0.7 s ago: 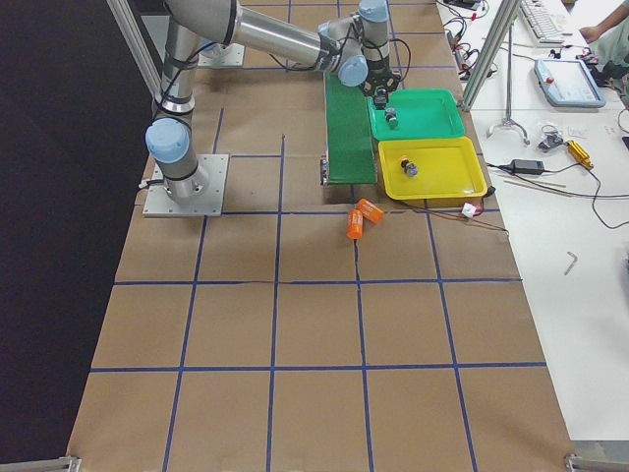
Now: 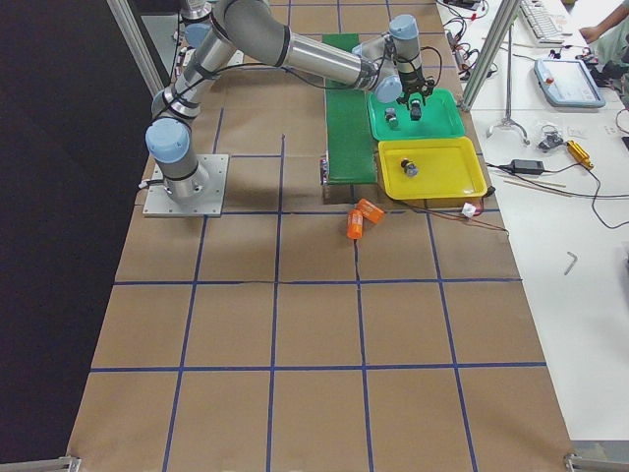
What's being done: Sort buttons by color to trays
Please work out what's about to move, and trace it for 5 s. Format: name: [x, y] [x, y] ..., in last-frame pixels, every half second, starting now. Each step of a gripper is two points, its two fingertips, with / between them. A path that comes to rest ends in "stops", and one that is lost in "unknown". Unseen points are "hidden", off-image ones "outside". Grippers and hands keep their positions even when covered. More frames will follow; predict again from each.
yellow-capped push button: hidden hidden [342, 94] [343, 103] [345, 112] [349, 121] [362, 129] [393, 140] [424, 152] [436, 158] [436, 160]
robot's right gripper: [408, 107]/[425, 102] [397, 95]/[422, 89] [361, 82]/[387, 82] [343, 94]/[367, 94] [333, 115]/[356, 112] [337, 125]/[354, 123] [351, 130]/[362, 128] [390, 125]/[402, 121] [423, 153]/[434, 150] [428, 152]/[450, 145] [407, 129]/[436, 128]

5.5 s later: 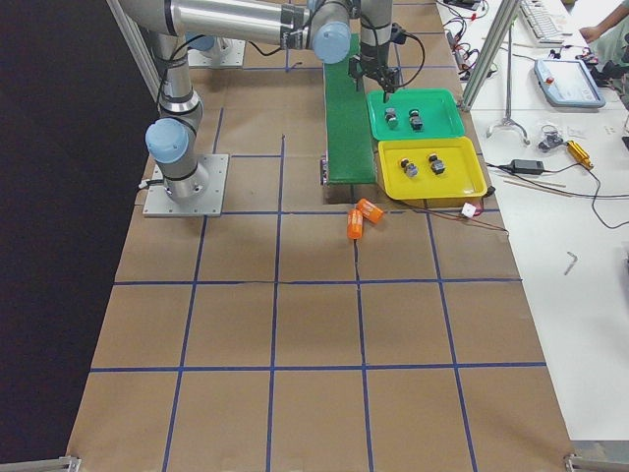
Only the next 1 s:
robot's right gripper: [361, 91]/[385, 101] [346, 74]/[355, 93] [351, 58]/[351, 78]

